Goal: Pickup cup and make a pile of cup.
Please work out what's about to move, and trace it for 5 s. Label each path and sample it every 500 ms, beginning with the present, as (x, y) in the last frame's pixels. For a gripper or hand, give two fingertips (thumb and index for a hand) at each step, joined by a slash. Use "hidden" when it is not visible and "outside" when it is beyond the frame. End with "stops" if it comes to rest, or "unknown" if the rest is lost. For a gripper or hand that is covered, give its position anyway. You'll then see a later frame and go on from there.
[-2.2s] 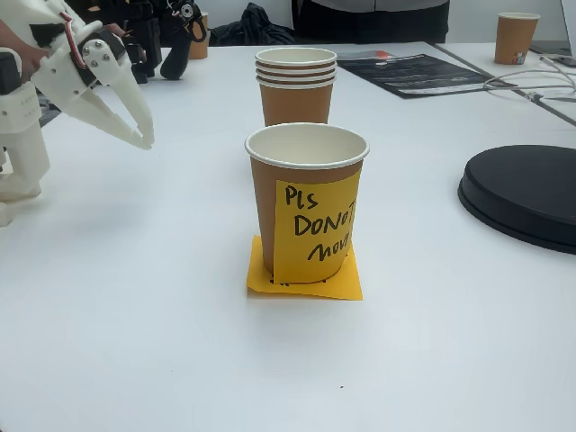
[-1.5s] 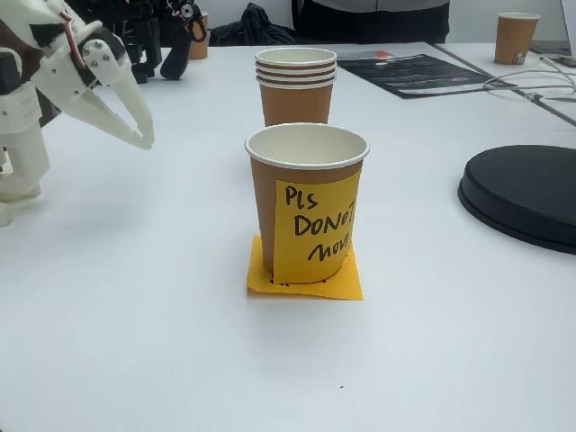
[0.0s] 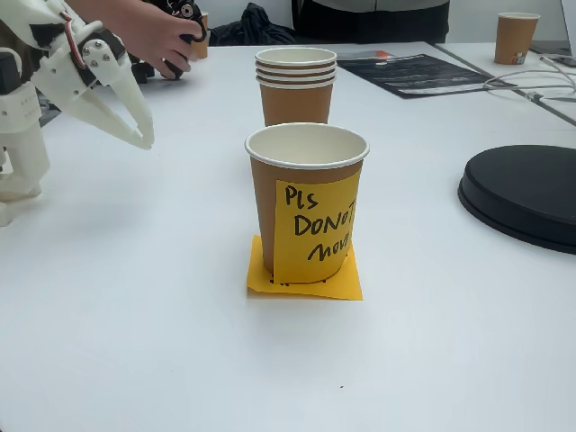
human hand: (187, 24)/(200, 35) (188, 26)/(200, 36) (198, 5)/(212, 10) (199, 0)/(214, 6) (192, 3)/(209, 12) (196, 5)/(214, 15) outside outside outside outside (228, 0)/(248, 4)
gripper: (150, 147)/(150, 147) (150, 148)/(150, 147) (150, 141)/(150, 141) (186, 111)/(186, 111) (203, 117)/(258, 95) (230, 110)/(297, 81) (225, 138)/(293, 119) (223, 145)/(291, 129) (236, 151)/(306, 136) (238, 162)/(309, 151) (239, 176)/(309, 169)

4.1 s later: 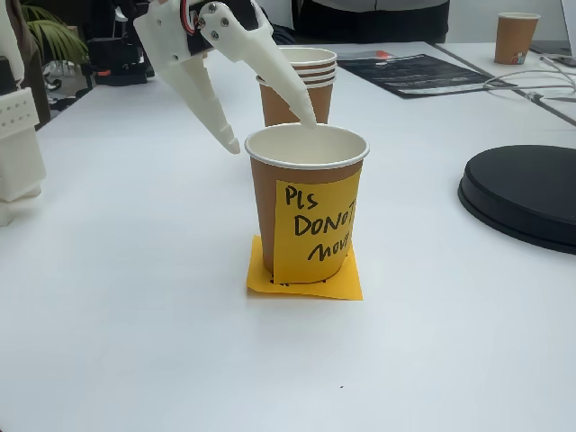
paper cup with yellow note: (307, 200) (307, 200) (307, 200) (307, 200) (307, 200) (304, 198) (291, 190) (295, 163) (304, 93) hidden hidden
human hand: outside (225, 0)/(245, 4) (229, 0)/(249, 3) (237, 0)/(256, 5) (235, 1)/(255, 10) (229, 3)/(249, 12) (227, 2)/(245, 11) outside outside outside outside
gripper: (238, 153)/(309, 138) (236, 170)/(307, 162) (246, 181)/(317, 173) (253, 190)/(324, 183) (250, 200)/(320, 197) (251, 202)/(268, 201) (250, 199)/(250, 199) (257, 174)/(257, 174) (268, 95)/(268, 95) outside outside

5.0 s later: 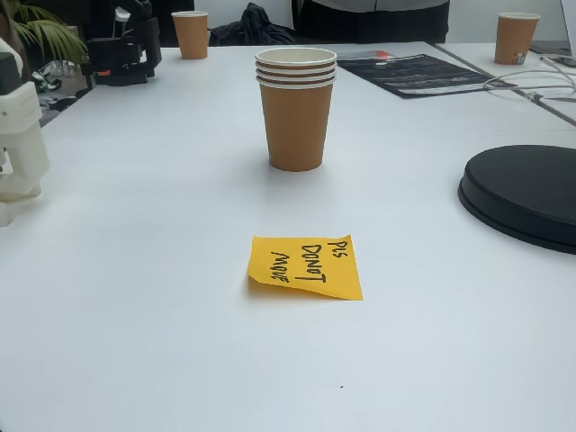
paper cup with yellow note: hidden hidden hidden hidden (256, 0) (265, 0) (268, 0) (268, 0) (267, 2) (270, 4) (276, 10)
gripper: outside outside outside outside outside outside outside outside (234, 1)/(234, 1) (242, 8)/(242, 8) (246, 14)/(246, 14)

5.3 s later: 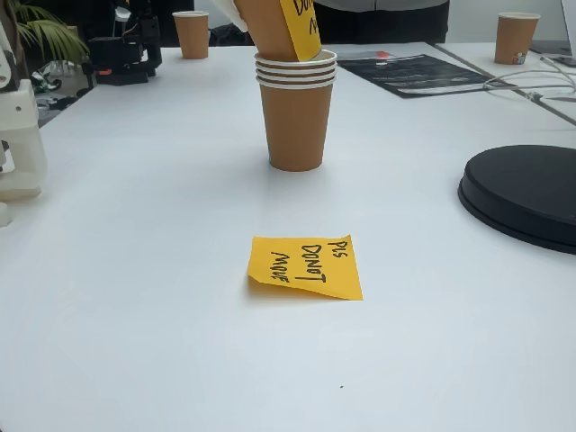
paper cup with yellow note: (277, 21) (286, 50) (295, 79) (295, 81) stops
human hand: outside outside outside (212, 0)/(227, 0) (212, 0)/(227, 1) (208, 0)/(224, 7) (204, 2)/(220, 15) (201, 6)/(218, 21) (200, 6)/(217, 20) (200, 4)/(216, 16) (200, 2)/(216, 13)
gripper: (247, 20)/(247, 20) (247, 27)/(250, 25) (248, 29)/(286, 7) (244, 44)/(285, 24) (252, 59)/(297, 35) (229, 70)/(272, 44) (231, 77)/(272, 45) (218, 86)/(258, 55) (212, 91)/(251, 60) (209, 93)/(246, 63) (207, 87)/(208, 86)

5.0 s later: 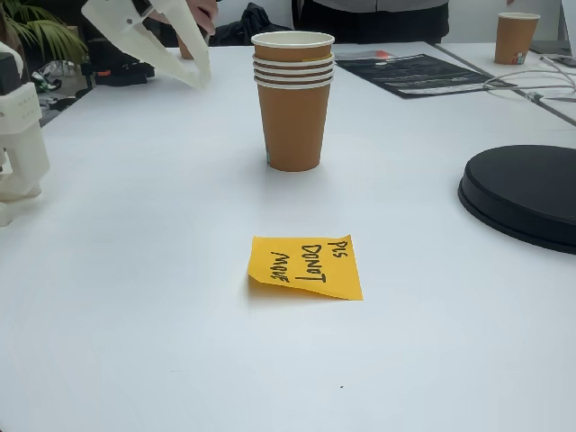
human hand: (200, 2)/(216, 13) (196, 5)/(212, 16) (193, 8)/(209, 19) (191, 11)/(206, 22) (190, 14)/(205, 25) (189, 21)/(203, 32) (188, 21)/(202, 32) (186, 20)/(200, 31) (186, 20)/(201, 32) (185, 20)/(203, 35) outside
gripper: (207, 87)/(208, 86) (187, 110)/(188, 110) (176, 130)/(176, 130) (172, 136)/(172, 136) (172, 134)/(173, 134) (167, 150)/(167, 150) (164, 143)/(164, 143) (159, 143)/(159, 143) stops

